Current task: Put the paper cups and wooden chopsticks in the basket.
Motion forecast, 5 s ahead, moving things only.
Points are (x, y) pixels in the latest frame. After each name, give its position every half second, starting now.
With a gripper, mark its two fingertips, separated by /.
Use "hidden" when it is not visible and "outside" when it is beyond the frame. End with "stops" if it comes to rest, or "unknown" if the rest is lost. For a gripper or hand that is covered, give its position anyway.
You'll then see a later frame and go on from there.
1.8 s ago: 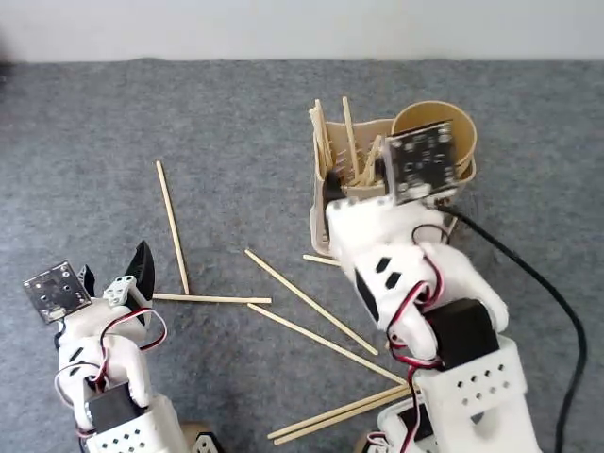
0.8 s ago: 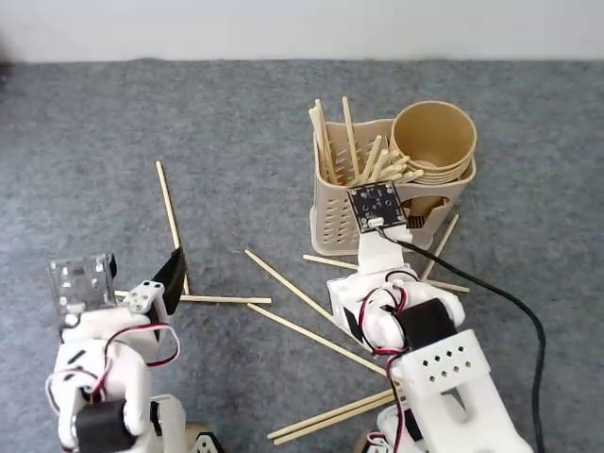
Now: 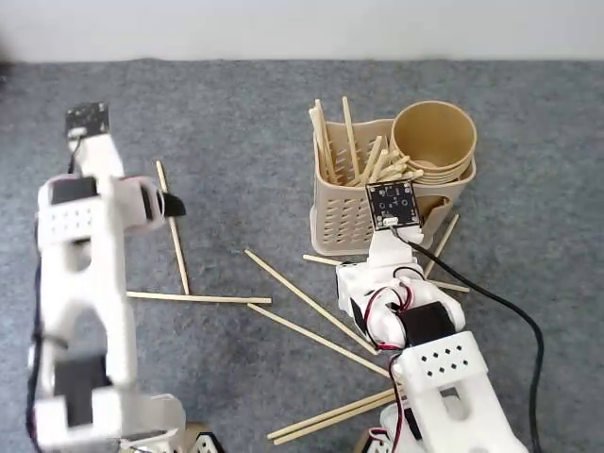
wooden chopstick: (173, 227) (173, 227) (170, 229) (160, 213) (168, 155) (209, 119) (266, 108) (323, 97) (346, 168) (355, 193) (355, 193)
left gripper: (127, 213)/(185, 210) (144, 215)/(181, 210) (160, 209)/(169, 208) (155, 188)/(163, 188) (162, 137)/(172, 136) (202, 106)/(213, 104) (259, 97)/(270, 95) (316, 89)/(327, 87) (284, 79)/(349, 63) (197, 77)/(255, 61) (141, 138)/(184, 121)
right gripper: (354, 291)/(395, 283) (354, 293)/(395, 285) (354, 293)/(395, 285) (354, 293)/(396, 286) (353, 281)/(395, 274) (358, 268)/(400, 263) (369, 261)/(410, 258) (379, 254)/(421, 253) stops

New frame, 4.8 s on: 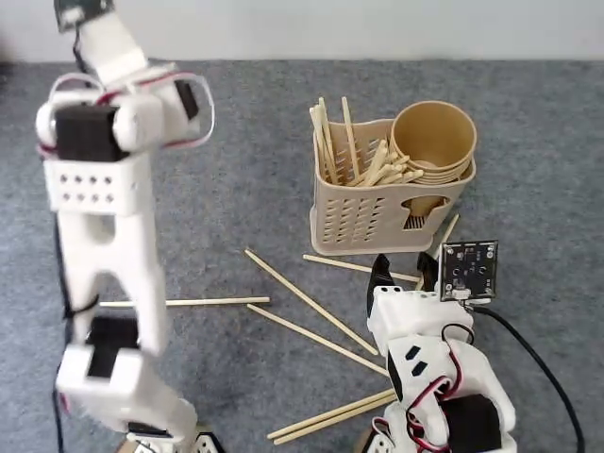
wooden chopstick: (185, 302) (185, 302) (185, 302) (180, 306) (169, 315) (157, 324) (172, 295) (194, 251) (207, 223) (226, 139) (283, 104)
left gripper: (146, 106)/(191, 91) (134, 186)/(174, 166) (122, 266)/(158, 241) (116, 311)/(145, 286) (117, 304)/(136, 287) (118, 296)/(128, 289) (141, 257)/(151, 252) (165, 197)/(175, 192) (187, 171)/(198, 167) (196, 94)/(210, 90) (259, 68)/(272, 65)

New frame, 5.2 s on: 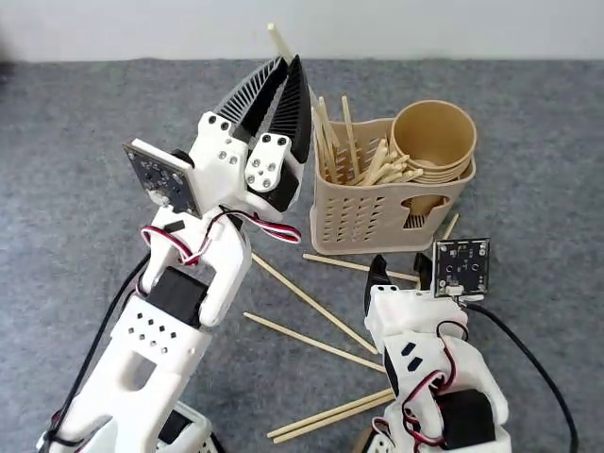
wooden chopstick: (306, 90) (317, 123) (328, 157) (332, 170) stops
wooden chopstick: (311, 302) (311, 302) (311, 302) (311, 302) (311, 302) (311, 302) hidden hidden (290, 316) stops
wooden chopstick: (353, 406) (353, 406) (353, 406) (353, 406) (353, 406) (353, 406) (353, 406) (353, 407) (354, 414) (355, 420) (355, 420)
wooden chopstick: (359, 411) (359, 411) (359, 411) (359, 411) (359, 411) (359, 411) (359, 411) (359, 412) (361, 421) (362, 428) (362, 428)
left gripper: (284, 58)/(297, 55) (214, 96)/(236, 90) (144, 134)/(174, 125) (96, 193)/(126, 180) (84, 241)/(110, 226) (95, 257)/(118, 242) (97, 259)/(120, 244) stops
right gripper: (378, 254)/(419, 252) (373, 257)/(406, 254) (367, 259)/(394, 255) (337, 291)/(353, 281) (303, 330)/(320, 312) (292, 338)/(308, 316) (295, 333)/(309, 313) (299, 328)/(307, 315) (295, 324)/(304, 314) (288, 319)/(304, 301) (284, 325)/(302, 303)

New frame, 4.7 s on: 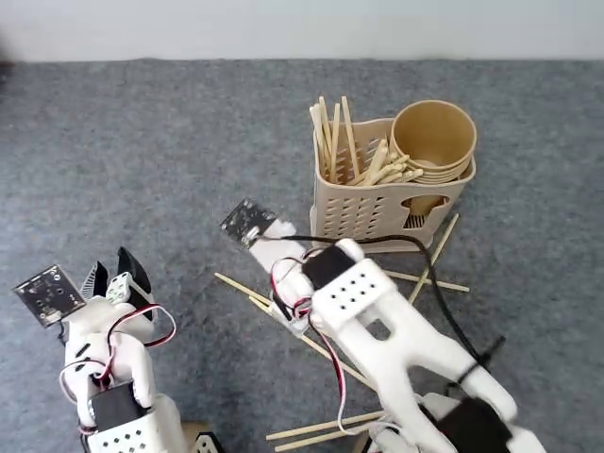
wooden chopstick: (289, 314) (289, 314) (290, 310) (286, 277) (289, 183) (347, 76) (364, 80) (366, 156) (361, 164) (356, 173) (356, 173)
wooden chopstick: (319, 349) (319, 349) (318, 339) (311, 303) (307, 208) (355, 109) (367, 113) (363, 175) (361, 179) (359, 184) (359, 184)
right gripper: (286, 317)/(306, 295) (283, 330)/(299, 308) (287, 315)/(296, 304) (288, 284)/(296, 277) (293, 195)/(305, 189) (338, 69)/(354, 67) (356, 65)/(370, 63) (363, 104)/(398, 96) (371, 180)/(411, 168) (379, 257)/(423, 239) (444, 276)/(491, 277)

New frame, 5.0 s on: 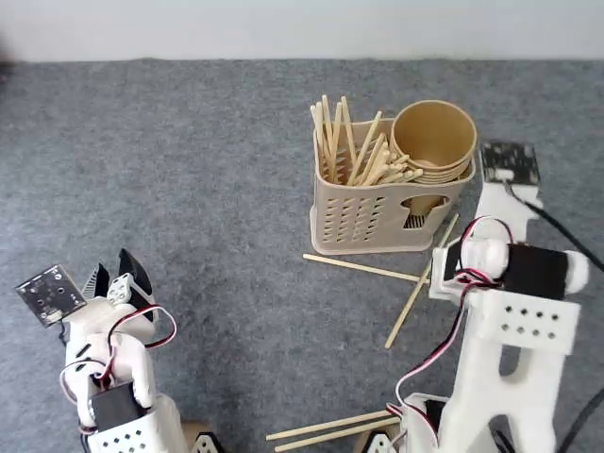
wooden chopstick: (423, 280) (423, 280) (423, 280) (418, 278) (416, 277) (419, 277) (430, 280) (446, 272) (479, 222) (512, 172) (446, 107)
wooden chopstick: (386, 273) (386, 273) (386, 273) (386, 273) (386, 272) (387, 274) (389, 286) (392, 296) (395, 297) stops
right gripper: (444, 276)/(491, 277) (428, 283)/(463, 299) (420, 287)/(449, 309) (415, 287)/(442, 305) (412, 281)/(435, 295) (410, 271)/(438, 288) (425, 276)/(442, 287) (443, 270)/(452, 276) (471, 220)/(482, 228) (500, 171)/(512, 180) (436, 105)/(451, 111)

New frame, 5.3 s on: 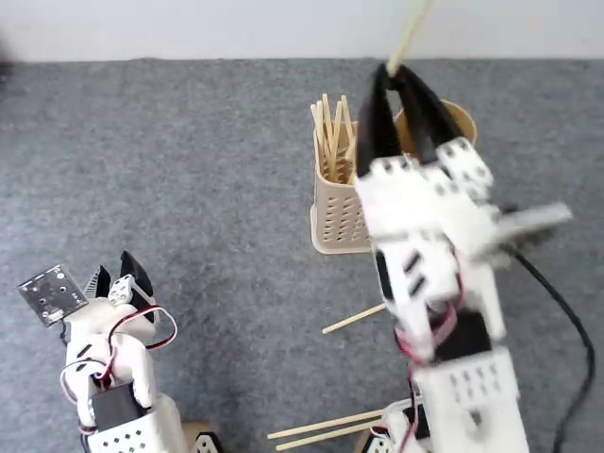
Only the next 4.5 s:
wooden chopstick: (393, 66) (341, 94) (343, 109) (343, 176) stops
wooden chopstick: (398, 299) (398, 299) (398, 299) (398, 299) (398, 299) (398, 299) (398, 299) (398, 299) (402, 304) (412, 308)
right gripper: (383, 63)/(400, 66) (335, 98)/(347, 98) (339, 113)/(350, 112) (375, 144)/(425, 139) (429, 202)/(475, 216) (446, 259)/(482, 288) (438, 274)/(468, 302) (437, 273)/(459, 296) (446, 274)/(457, 286) (462, 267)/(469, 274)

